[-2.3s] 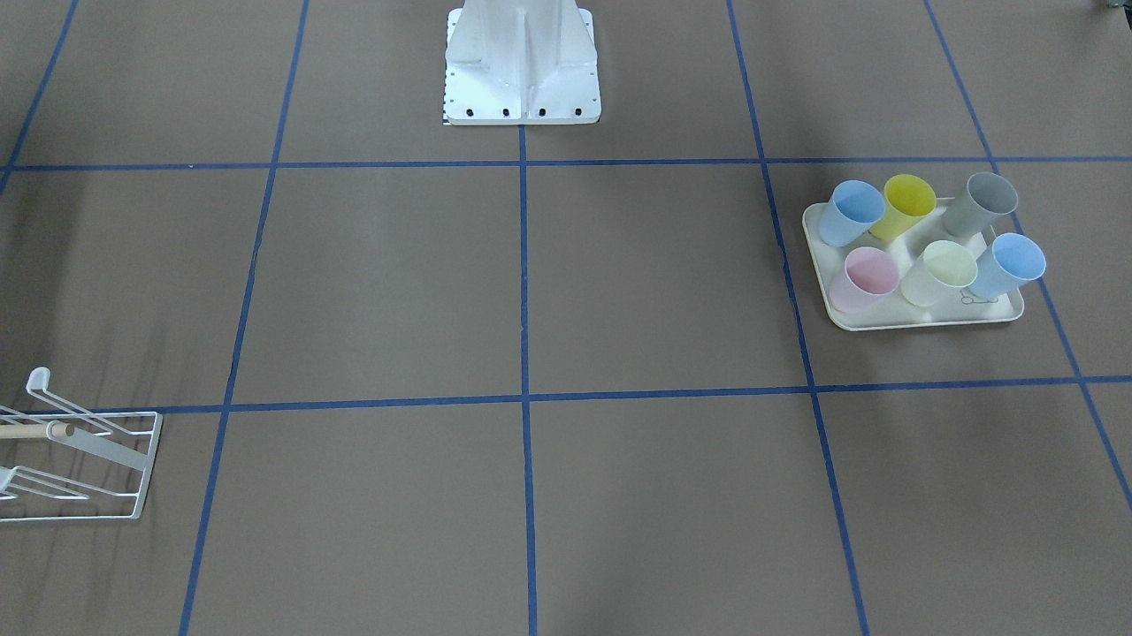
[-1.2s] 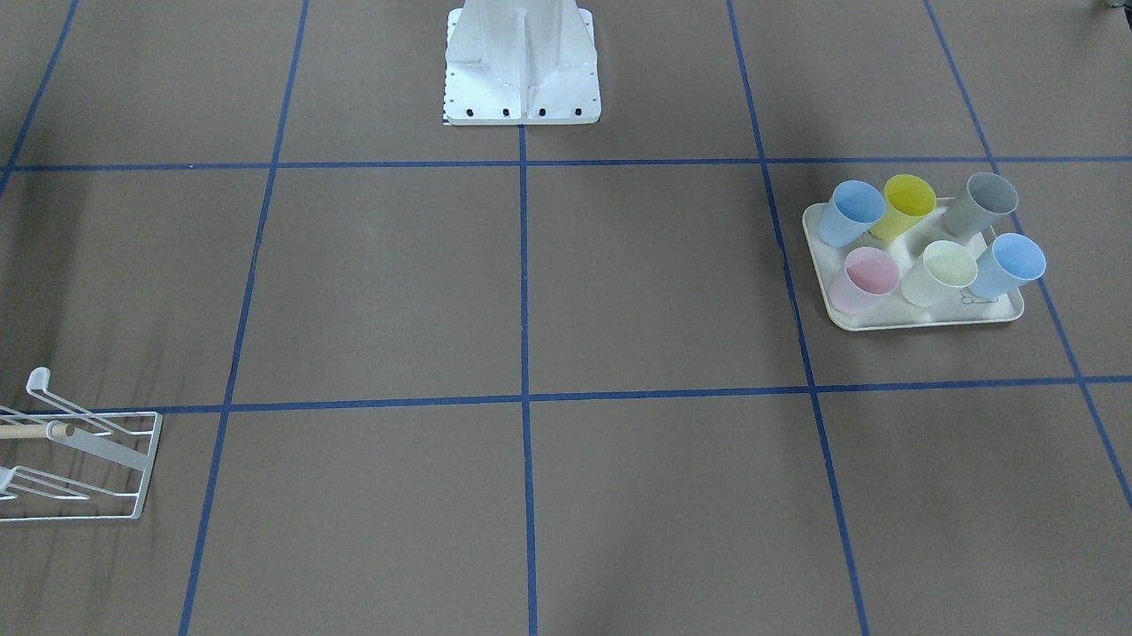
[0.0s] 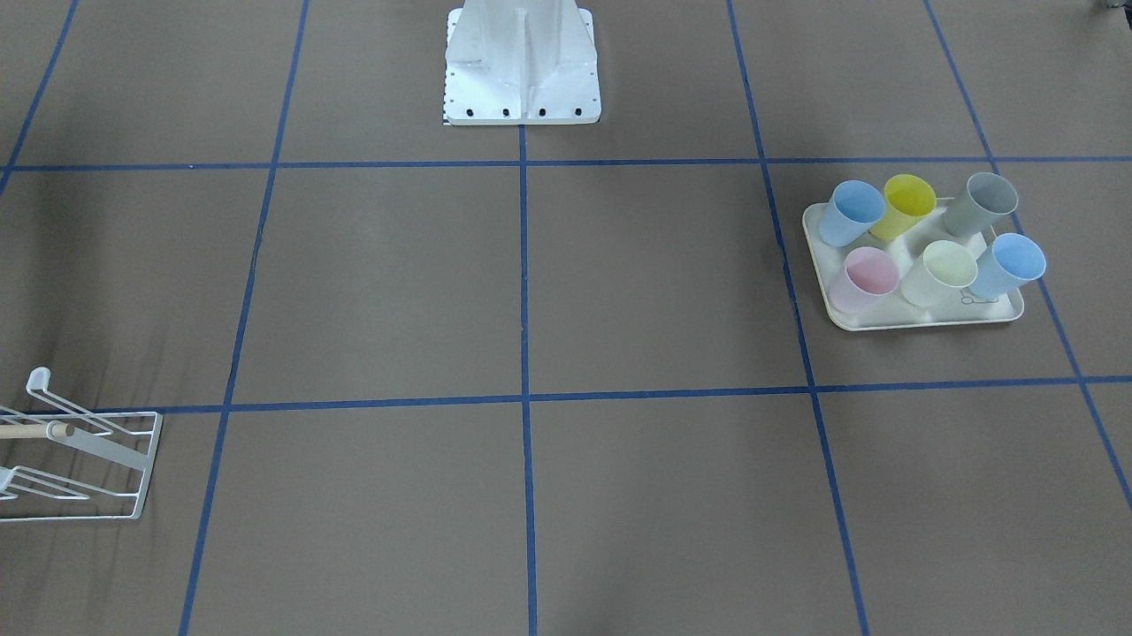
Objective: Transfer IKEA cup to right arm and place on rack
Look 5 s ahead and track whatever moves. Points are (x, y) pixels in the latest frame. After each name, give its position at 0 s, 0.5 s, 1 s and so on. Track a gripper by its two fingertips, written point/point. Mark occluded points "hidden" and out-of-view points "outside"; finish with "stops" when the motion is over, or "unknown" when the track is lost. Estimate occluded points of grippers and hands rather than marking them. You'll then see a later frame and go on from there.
light blue cup: (1008, 265) (1008, 265) (1008, 265) (1008, 265) (1008, 265) (1008, 265) (1008, 265) (1035, 274) (1064, 284) (1093, 293) (1068, 264)
robot's left gripper: outside outside outside/(1092, 231) (1111, 255)/(1050, 239) (1098, 258)/(1041, 243) (1075, 264)/(1028, 251) (1050, 266)/(1026, 259) (1039, 265)/(1029, 262) (1043, 274)/(1041, 273) outside (1109, 259)/(1108, 259)
robot's right gripper: outside outside outside (82, 203)/(3, 227) (90, 202)/(11, 226) (90, 203)/(12, 227) (91, 203)/(12, 227) (92, 203)/(13, 227) (103, 210)/(23, 238) (150, 244)/(68, 284) (208, 279)/(131, 335)

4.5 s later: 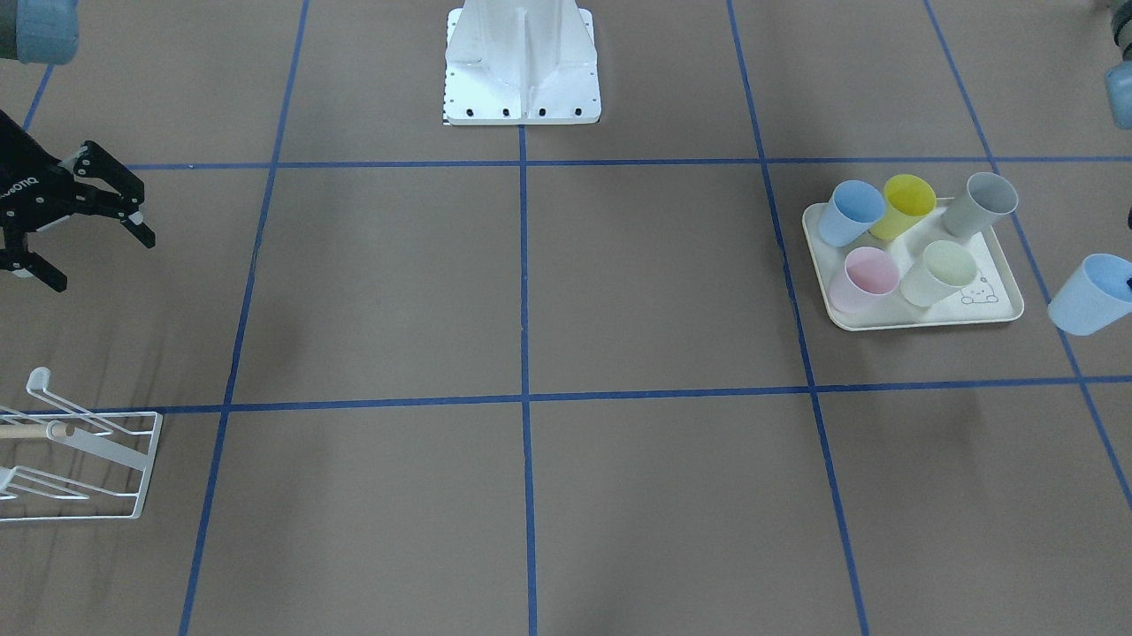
light blue cup: (1093, 293) (1069, 264) (1016, 203) (944, 165) (866, 139) (731, 131) (617, 126) (598, 132) (581, 137) (575, 143) (572, 145)
robot's left gripper: outside (1110, 260)/(1109, 260) (1050, 195)/(1049, 195) (991, 151)/(991, 150) (905, 136)/(904, 136) (739, 131)/(738, 131) (650, 123)/(649, 123) (623, 128)/(622, 128) (618, 135)/(617, 135) (611, 141)/(610, 141) (610, 145)/(609, 144)
robot's right gripper: (149, 244)/(67, 284) (207, 278)/(130, 334) (285, 290)/(212, 348) (404, 252)/(348, 311) (493, 201)/(454, 257) (543, 177)/(508, 229) (557, 169)/(523, 220) (569, 158)/(536, 208) (569, 158)/(537, 206) stops

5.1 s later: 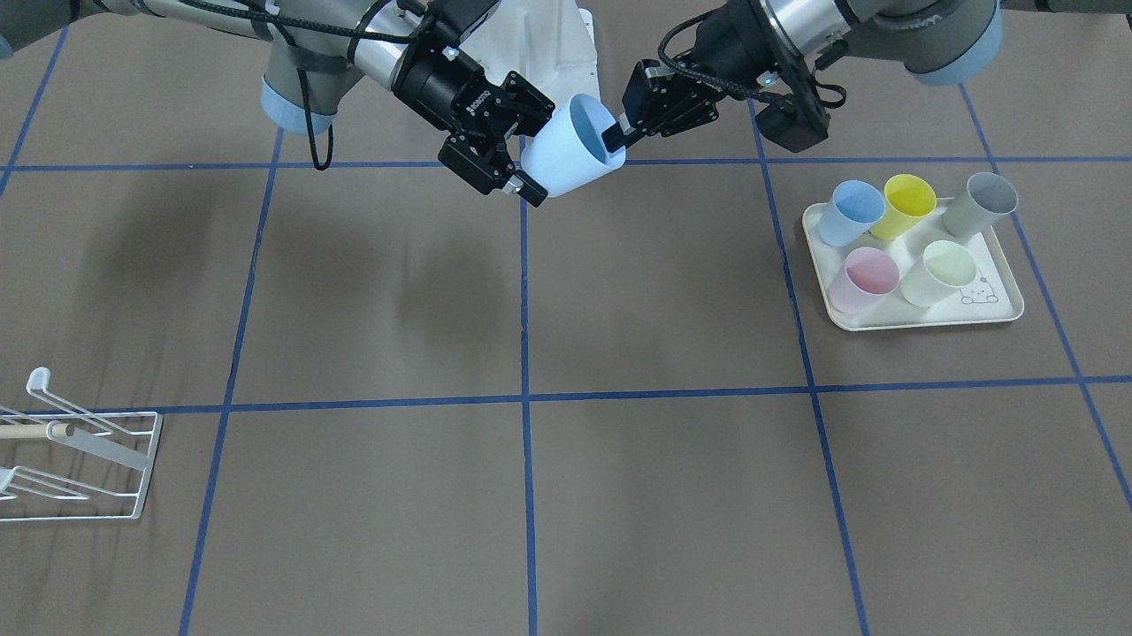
light blue cup: (571, 145) (571, 143) (570, 142) (567, 146) (545, 164) (463, 213) hidden hidden hidden hidden hidden
robot's left gripper: (610, 145)/(609, 144) (606, 145)/(605, 145) (605, 145)/(604, 145) (612, 144)/(592, 137) (659, 160)/(609, 137) (802, 225)/(754, 209) (987, 267)/(930, 253) (1122, 280)/(1056, 262) outside/(1078, 260) stops
robot's right gripper: (571, 156)/(542, 198) (571, 159)/(546, 196) (571, 161)/(548, 194) (571, 163)/(547, 195) (562, 179)/(534, 214) (482, 225)/(441, 256) (312, 270)/(258, 298) (82, 301)/(20, 329) outside outside outside

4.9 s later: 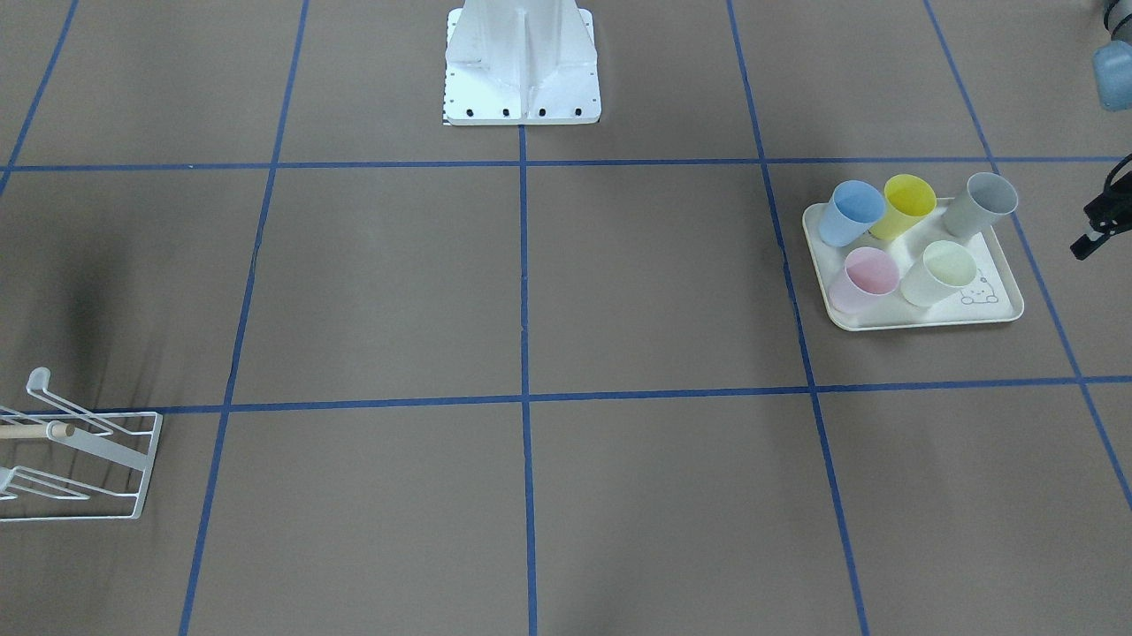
robot's left gripper: outside/(1078, 256) outside/(1078, 255) outside/(1078, 255) outside/(1078, 255) outside/(1077, 255) outside/(1077, 256) outside/(1077, 256) outside/(1077, 257) outside/(1077, 256) outside/(1078, 250) (1125, 262)/(1059, 248)

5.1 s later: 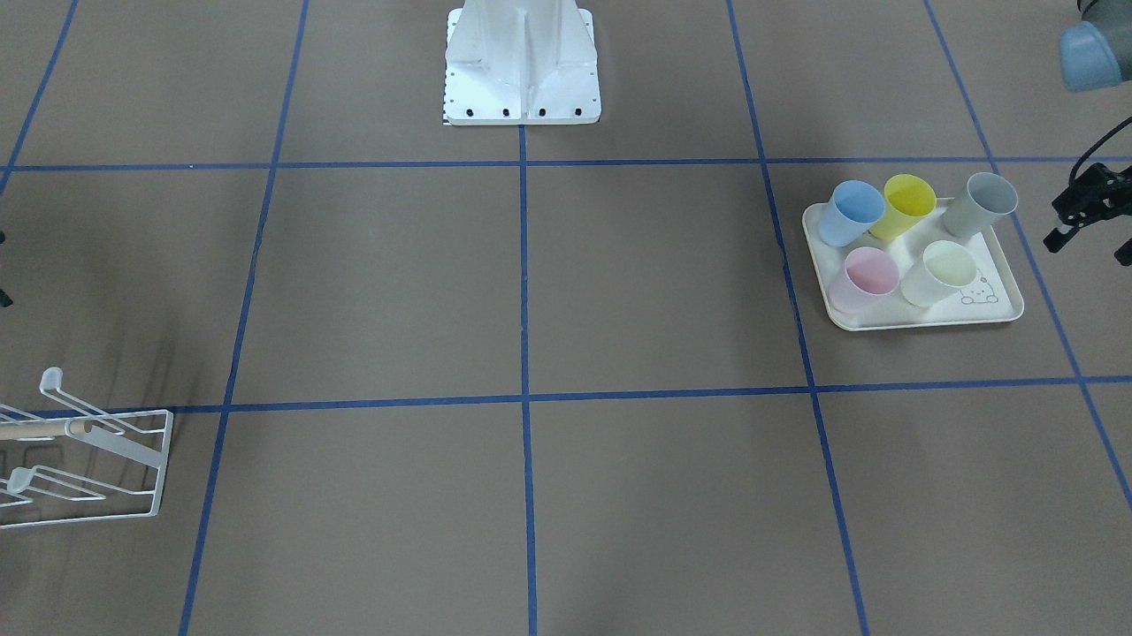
pale greenish-white cup: (939, 274) (939, 274) (939, 274) (939, 274) (939, 274) (945, 273) (954, 273) (963, 266) (972, 249) (930, 207) (881, 161)
robot's left gripper: (1118, 262)/(1051, 249) (1063, 263)/(998, 253) (1024, 266)/(961, 257) (1002, 267)/(953, 260) (992, 271)/(957, 266) (971, 270)/(957, 268) (965, 268)/(964, 268) (1017, 271)/(1015, 271) (1016, 252)/(1015, 252) (962, 202)/(961, 201) (924, 160)/(923, 159)
robot's right gripper: (5, 308)/outside (160, 255)/(75, 315) (238, 235)/(159, 288) (267, 236)/(190, 287) (271, 235)/(196, 286) (272, 235)/(196, 286) (278, 235)/(203, 286) (319, 234)/(249, 288) (389, 248)/(331, 306) (438, 238)/(391, 296) (494, 188)/(466, 244)

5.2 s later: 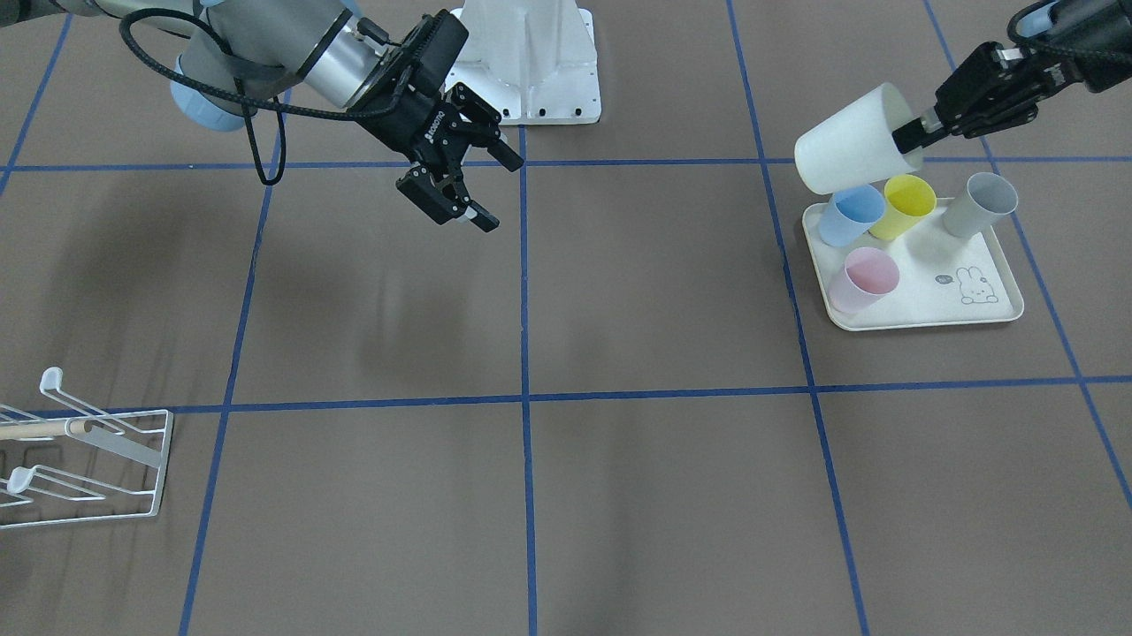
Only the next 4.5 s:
pale greenish-white cup: (860, 141) (773, 124) (686, 106) (642, 104) (619, 109) (613, 111) (608, 113) (602, 117) (571, 156) (550, 184)
robot's left gripper: (895, 146)/(894, 146) (783, 128)/(782, 127) (710, 109)/(708, 109) (679, 110)/(678, 109) (657, 116)/(655, 115) (644, 122)/(643, 121) (642, 122)/(641, 122) (640, 119)/(638, 118) (677, 130)/(636, 105) (807, 190)/(761, 166)
robot's right gripper: (517, 169)/(494, 224) (563, 142)/(544, 192) (580, 134)/(561, 183) (591, 125)/(573, 174) (596, 120)/(578, 169) (597, 116)/(579, 164) (599, 118)/(584, 160) (598, 126)/(585, 162) (580, 157)/(563, 194) (514, 206)/(485, 242)

